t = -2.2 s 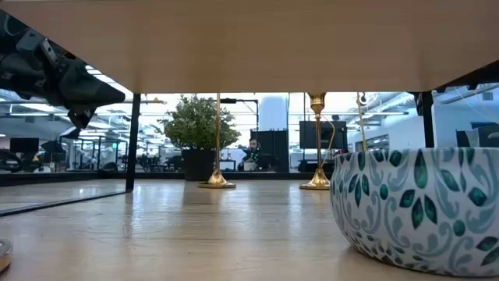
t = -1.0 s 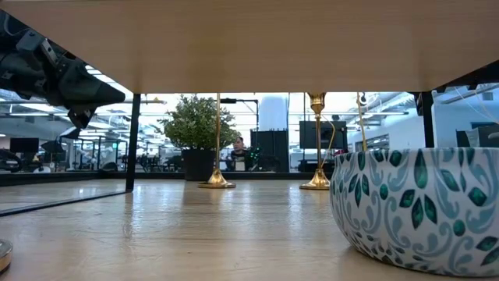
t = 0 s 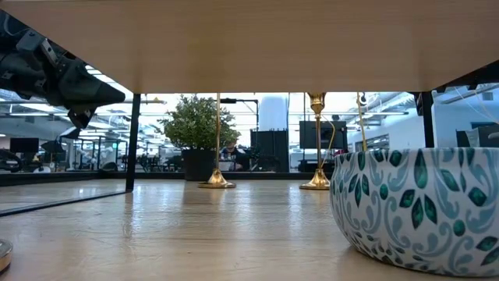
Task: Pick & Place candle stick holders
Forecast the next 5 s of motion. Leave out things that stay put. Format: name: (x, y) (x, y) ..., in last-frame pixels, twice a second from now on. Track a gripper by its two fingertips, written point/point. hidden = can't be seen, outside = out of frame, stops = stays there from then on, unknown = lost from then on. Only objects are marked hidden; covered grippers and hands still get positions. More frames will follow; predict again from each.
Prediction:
left gripper: (124, 98)/(122, 94) (124, 98)/(122, 94) (124, 98)/(122, 94) (124, 72)/(122, 69) (125, 39)/(122, 36) (129, 20)/(126, 17) outside outside outside outside outside

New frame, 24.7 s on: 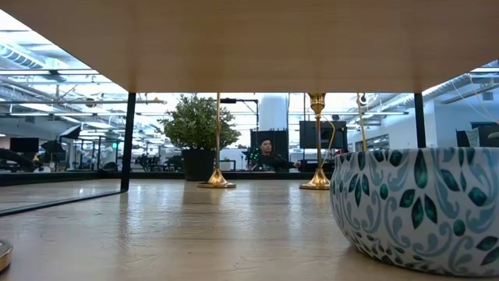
wooden shelf with black metal legs: (260, 56) (260, 56) (260, 56) (258, 58) (258, 59) (261, 62) (263, 64) (270, 69) stops

